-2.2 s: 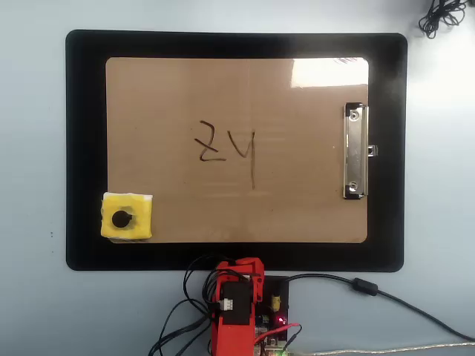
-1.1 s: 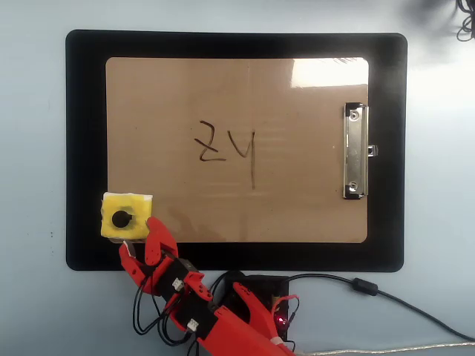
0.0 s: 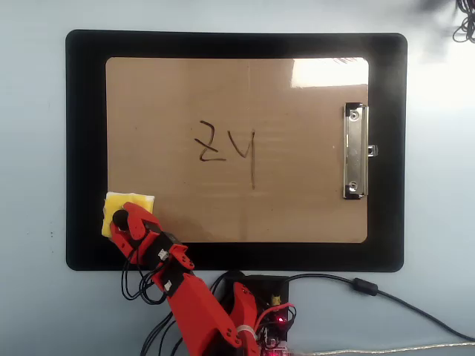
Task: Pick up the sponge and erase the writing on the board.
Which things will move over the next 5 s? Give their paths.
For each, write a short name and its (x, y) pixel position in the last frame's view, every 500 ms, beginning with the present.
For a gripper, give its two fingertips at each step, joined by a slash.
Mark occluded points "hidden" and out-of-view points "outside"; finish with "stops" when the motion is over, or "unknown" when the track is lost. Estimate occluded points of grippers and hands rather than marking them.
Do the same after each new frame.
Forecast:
yellow sponge with black knob: (128, 216) (177, 213) (226, 211) (264, 196) (257, 151) (252, 183) (242, 172) (227, 133) (225, 136) (226, 138) (217, 147)
red robot gripper: (112, 224)/(128, 203) (162, 216)/(181, 203) (212, 208)/(234, 203) (251, 188)/(275, 190) (245, 143)/(268, 145) (239, 176)/(262, 177) (230, 163)/(253, 164) (213, 124)/(237, 123) (212, 125)/(235, 124) (212, 127)/(235, 126) (203, 137)/(226, 135)

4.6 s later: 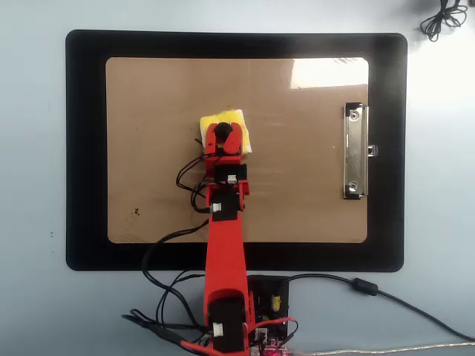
yellow sponge with black knob: (226, 135) (215, 150) (208, 142) (200, 133) (195, 130) (199, 148) (200, 151) (167, 164) (138, 204) (135, 223) (137, 224)
red robot gripper: (212, 125)/(235, 124) (200, 140)/(223, 137) (192, 133)/(215, 129) (184, 125)/(206, 121) (179, 123)/(201, 118) (183, 141)/(205, 136) (184, 144)/(207, 139) (149, 159)/(172, 149) (118, 205)/(137, 189) (147, 224)/(171, 210) (200, 230)/(231, 224)

